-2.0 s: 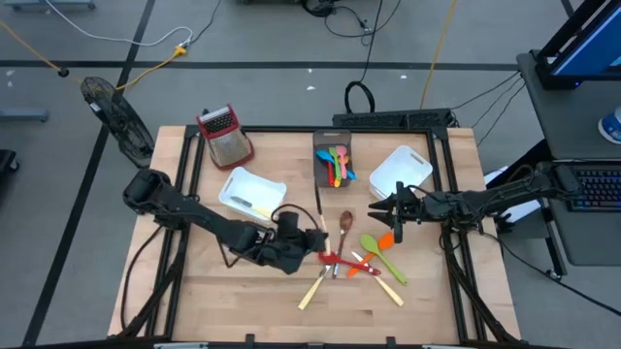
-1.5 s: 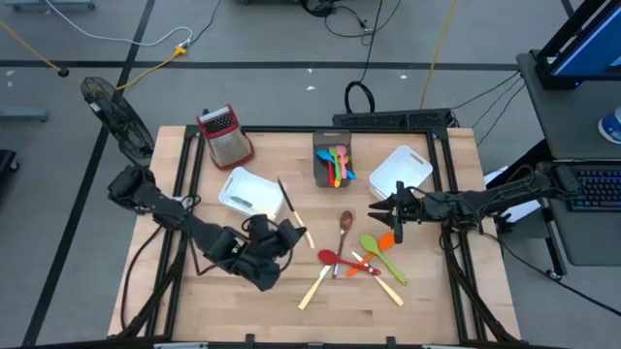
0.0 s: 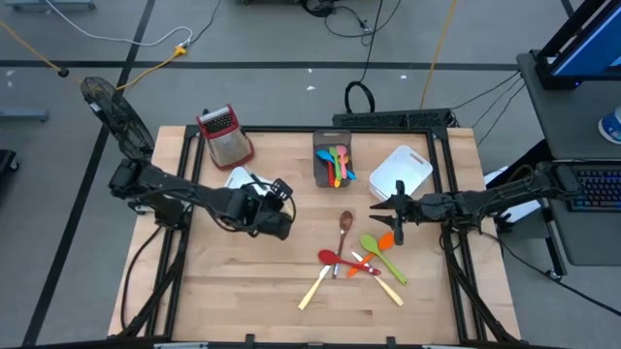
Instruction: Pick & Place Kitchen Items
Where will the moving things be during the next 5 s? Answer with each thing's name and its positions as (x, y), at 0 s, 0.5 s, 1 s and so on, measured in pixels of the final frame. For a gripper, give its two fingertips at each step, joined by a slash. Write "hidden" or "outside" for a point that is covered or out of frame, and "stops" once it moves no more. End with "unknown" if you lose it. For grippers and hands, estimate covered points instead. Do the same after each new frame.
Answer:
cream-handled knife: (269, 191) (278, 171) (291, 179) (298, 188) (303, 196) (313, 201) (325, 206) (340, 216) (348, 222) stops
robot's left gripper: (280, 201)/(281, 199) (289, 181)/(290, 180) (308, 186)/(309, 185) (305, 186)/(305, 185) (311, 193)/(311, 191) (319, 220)/(320, 220) (323, 222)/(324, 221) (348, 222)/(350, 223) (351, 232)/(353, 233) stops
robot's right gripper: (369, 216)/(370, 209) (369, 216)/(370, 209) (369, 216)/(370, 209) (369, 216)/(370, 209) (369, 216)/(370, 209) (371, 236)/(369, 229) (366, 218)/(363, 213) (359, 220)/(356, 215) (354, 216)/(351, 208) (351, 222)/(346, 209) (354, 227)/(347, 213)

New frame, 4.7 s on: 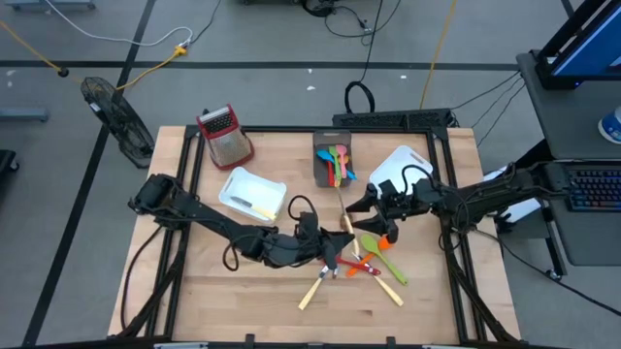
cream-handled knife: (348, 223) (349, 222) (349, 222) (348, 222) (348, 221) (349, 220) (349, 222) (326, 216) (294, 217) (275, 196) (274, 200)
robot's left gripper: (354, 232)/(355, 233) (353, 232)/(354, 233) (354, 232)/(356, 233) (353, 234)/(355, 235) (352, 234)/(354, 235) (353, 249)/(354, 251) (336, 266)/(337, 267) (301, 227)/(303, 228) (279, 209)/(281, 211) (274, 200)/(276, 201) (272, 197)/(274, 198)
robot's right gripper: (352, 225)/(346, 212) (357, 224)/(350, 210) (351, 225)/(344, 211) (342, 228)/(337, 215) (339, 222)/(339, 220) (340, 222)/(339, 220) (347, 228)/(346, 226) (323, 226)/(322, 225) (293, 227)/(293, 227) (271, 204)/(272, 204) (270, 206)/(271, 207)

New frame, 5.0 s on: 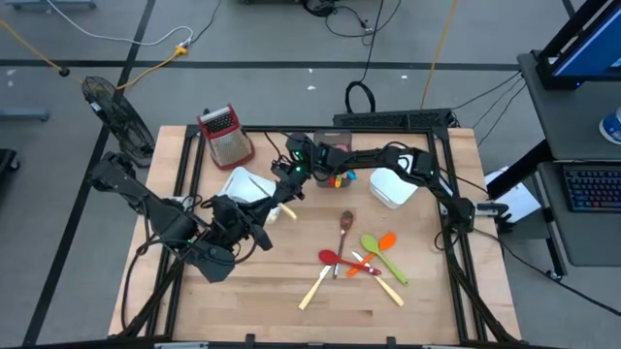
robot's left gripper: (272, 197)/(274, 198) (272, 197)/(274, 198) (275, 200)/(277, 202) (275, 201)/(277, 202) (277, 198)/(279, 200) (277, 198)/(279, 200) (277, 198)/(279, 200) (277, 198)/(279, 200) (278, 200)/(280, 202) (283, 210)/(285, 211) (305, 242)/(307, 244)
robot's right gripper: (270, 206)/(271, 207) (271, 210)/(272, 211) (275, 217)/(276, 218) (278, 214)/(279, 215) (274, 211)/(277, 213) (273, 210)/(276, 212) (271, 208)/(276, 212) (270, 207)/(275, 211) (278, 209)/(280, 212) (315, 233)/(315, 233) (351, 233)/(351, 233)

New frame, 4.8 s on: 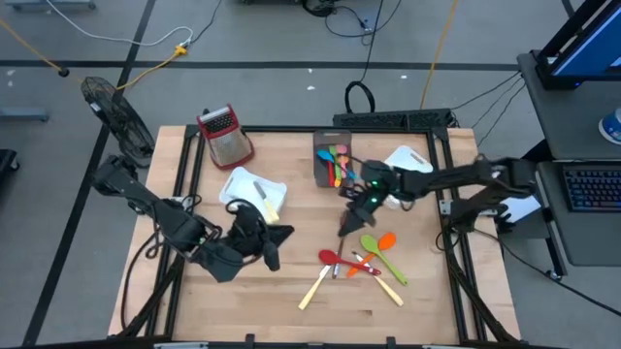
robot's left gripper: (294, 226)/(295, 228) (330, 269)/(331, 271) (343, 292)/(344, 292) (329, 313)/(330, 313) (326, 314)/(329, 315) (319, 312)/(330, 316) (318, 310)/(329, 315) (315, 296)/(325, 301) (314, 288)/(324, 294) (315, 290)/(325, 296) (312, 292)/(321, 299)
robot's right gripper: (338, 235)/(338, 235) (368, 233)/(368, 233) (378, 234)/(378, 234) (384, 239)/(384, 238) (384, 239)/(384, 238) (384, 238)/(384, 238) (384, 238)/(384, 238) (384, 238)/(384, 238) (384, 238)/(383, 238) (382, 237)/(382, 237) (379, 231)/(379, 231)

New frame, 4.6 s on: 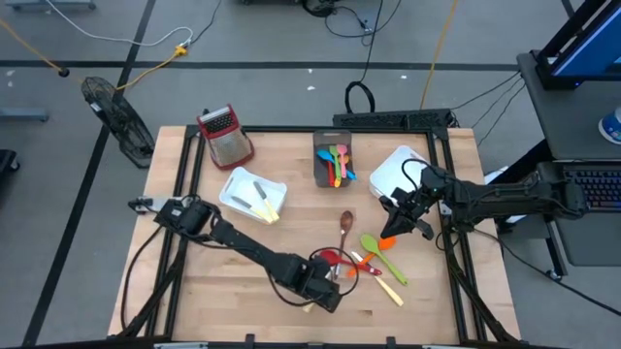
cream-handled knife: (320, 288) (323, 289) (326, 290) (330, 292) stops
robot's left gripper: (315, 291)/(325, 297) (310, 292)/(320, 300) (318, 291)/(328, 297) (326, 291)/(336, 296) (324, 287)/(334, 291) (328, 281)/(339, 284) (328, 281)/(339, 284) (319, 278)/(330, 282) (321, 278)/(331, 281) (328, 280)/(336, 283) (328, 281)/(336, 284)

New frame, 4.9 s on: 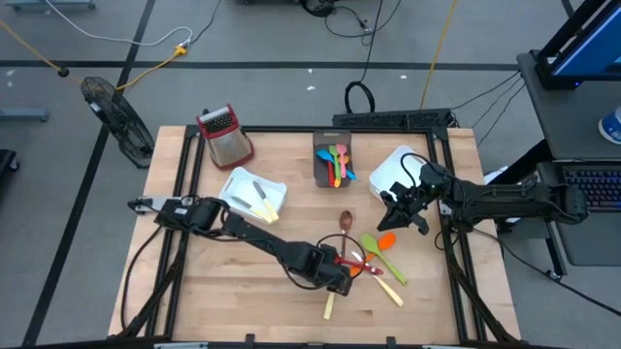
cream-handled knife: (333, 293) (333, 293) (333, 293) (333, 293) (333, 293) (329, 290) (322, 284) (318, 283) stops
robot's left gripper: (328, 281)/(336, 284) (329, 278)/(337, 280) (341, 285)/(350, 286) (339, 296)/(348, 296) (342, 300)/(351, 301) (327, 297)/(335, 298) (328, 283)/(337, 285) (316, 273)/(327, 277) (310, 275)/(330, 287) (310, 276)/(331, 291) (310, 268)/(330, 282)

